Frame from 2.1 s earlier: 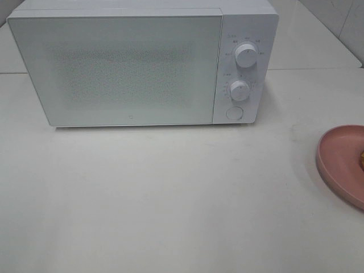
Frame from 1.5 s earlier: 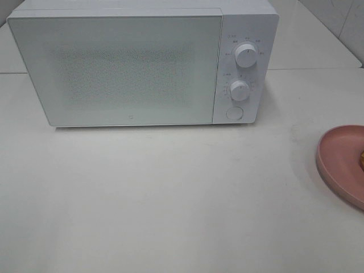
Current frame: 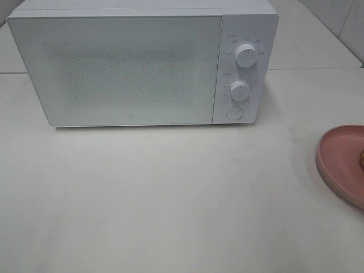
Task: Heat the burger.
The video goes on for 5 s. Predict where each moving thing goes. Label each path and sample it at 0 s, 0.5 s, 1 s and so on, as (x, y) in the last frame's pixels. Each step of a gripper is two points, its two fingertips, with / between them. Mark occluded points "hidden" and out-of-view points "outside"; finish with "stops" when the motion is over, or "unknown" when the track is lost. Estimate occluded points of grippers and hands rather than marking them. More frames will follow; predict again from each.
black robot gripper: outside (355, 108)/(355, 110) (314, 108)/(314, 111) (272, 111)/(272, 113) (244, 117)/(244, 120) (242, 119)/(242, 122) (243, 124)/(244, 126) (245, 134)/(247, 136) (250, 136)/(251, 139) (247, 132)/(248, 134) (243, 127)/(244, 129)

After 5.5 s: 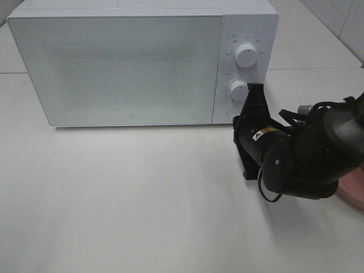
white microwave door: (122, 71) (122, 71) (122, 71) (122, 71) (117, 81) (93, 109) (81, 121) stops
black robot gripper: (240, 122)/(240, 124) (234, 116)/(234, 118) (233, 115)/(233, 117) (233, 113)/(233, 115) (233, 113)/(233, 114) (233, 113)/(233, 114) (233, 113)/(233, 114) (230, 116)/(231, 118) (225, 128)/(226, 131) (227, 156)/(229, 159) (275, 168)/(277, 170)

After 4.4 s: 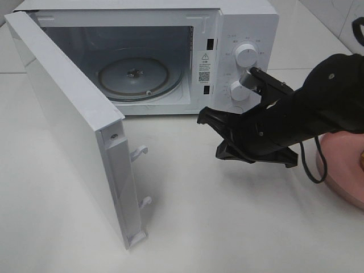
black robot gripper: (218, 153)/(220, 155) (264, 170)/(266, 172) (318, 159)/(322, 161) (308, 159)/(362, 144) (300, 177)/(355, 163) (303, 183)/(354, 171) (301, 180)/(350, 169) (300, 182)/(345, 173) (306, 187)/(339, 180) (316, 185)/(340, 178) (326, 183)/(341, 177)

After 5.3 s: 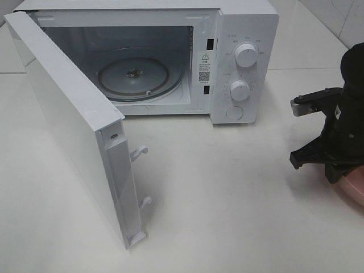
pink plate: (357, 167) hidden hidden hidden (359, 159) (359, 155) (354, 151) (345, 147) (325, 145) (291, 138) (268, 138)
burger: hidden hidden hidden hidden hidden hidden hidden (355, 114) (335, 111) (298, 102) (269, 101)
black robot gripper: (332, 182)/(341, 177) (340, 186)/(348, 180) (349, 189)/(355, 183) (358, 196)/(362, 188) (361, 197)/(363, 189) (362, 193)/(363, 186) (362, 187)/(363, 180) (361, 180)/(363, 173) (355, 176)/(356, 168) (329, 170)/(330, 162) (308, 177)/(307, 171)

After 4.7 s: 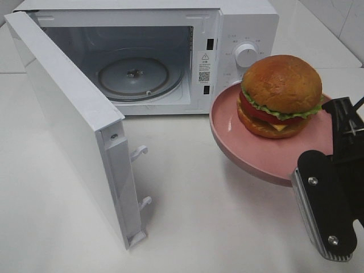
pink plate: (275, 134) (264, 141) (251, 146) (223, 126) (190, 114) (170, 111) (154, 106) (144, 98) (137, 88) (137, 78) (141, 73)
burger: (280, 96) (261, 105) (243, 110) (219, 95) (188, 83) (167, 82) (149, 79) (138, 73) (134, 65) (136, 57) (141, 52)
black robot gripper: (314, 167)/(316, 159) (304, 184)/(302, 179) (298, 193)/(292, 183) (266, 157)/(263, 150) (224, 136)/(220, 129) (199, 130)/(196, 123) (178, 123)/(176, 115) (164, 112)/(163, 105) (154, 103)/(153, 96) (149, 94)/(148, 88) (151, 90)/(150, 83)

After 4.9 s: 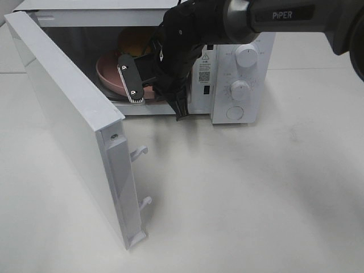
black robot gripper: (151, 89)/(150, 83) (151, 92)/(150, 85) (156, 108)/(150, 82) (164, 110)/(158, 78) (175, 108)/(170, 76) (192, 107)/(189, 75) (206, 119)/(204, 83) (222, 127)/(229, 90) (249, 148)/(271, 101) (300, 182)/(337, 131) outside

